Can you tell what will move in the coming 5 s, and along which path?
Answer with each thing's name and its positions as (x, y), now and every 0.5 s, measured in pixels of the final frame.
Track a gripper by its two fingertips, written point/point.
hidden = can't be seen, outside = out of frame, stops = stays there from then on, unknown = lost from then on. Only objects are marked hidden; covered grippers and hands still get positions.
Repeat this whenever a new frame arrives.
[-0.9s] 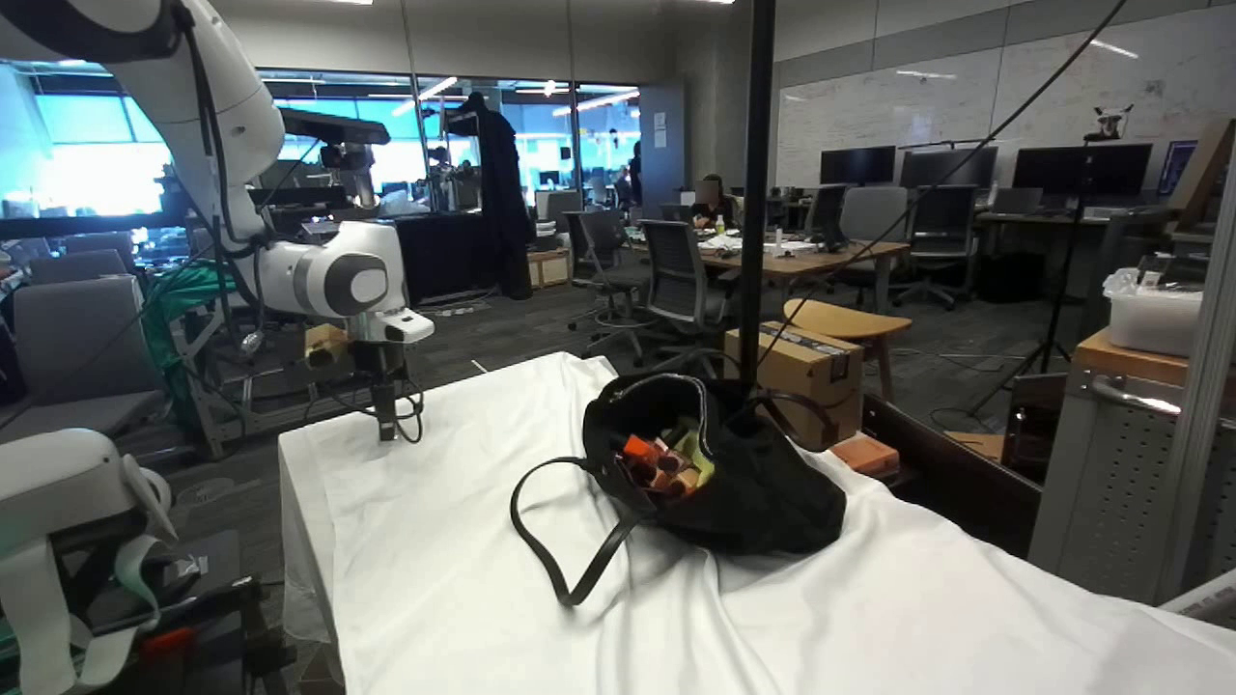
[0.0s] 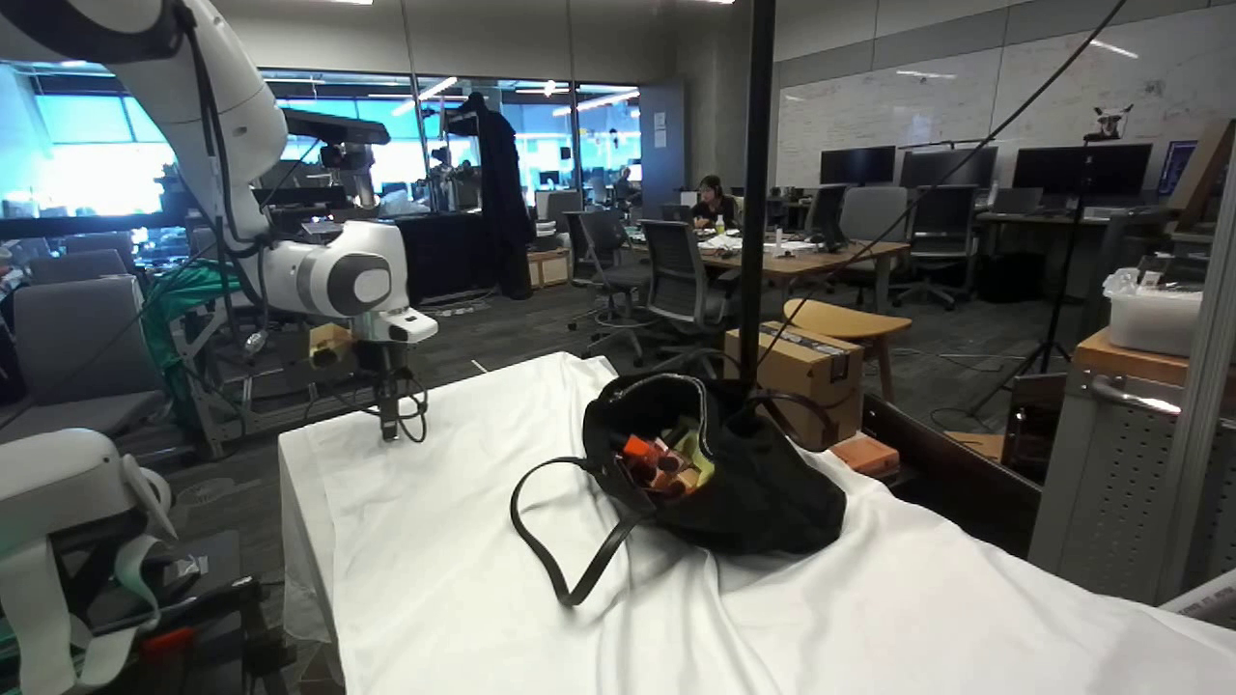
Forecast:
gripper: (391, 436)/(388, 427) (402, 435)/(399, 425) (448, 419)/(445, 409) (508, 406)/(504, 397) (589, 398)/(583, 389) (654, 408)/(647, 399) (690, 425)/(681, 415) (700, 429)/(683, 410) (636, 437)/(613, 419) (523, 412)/(500, 396) (458, 345)/(435, 331)

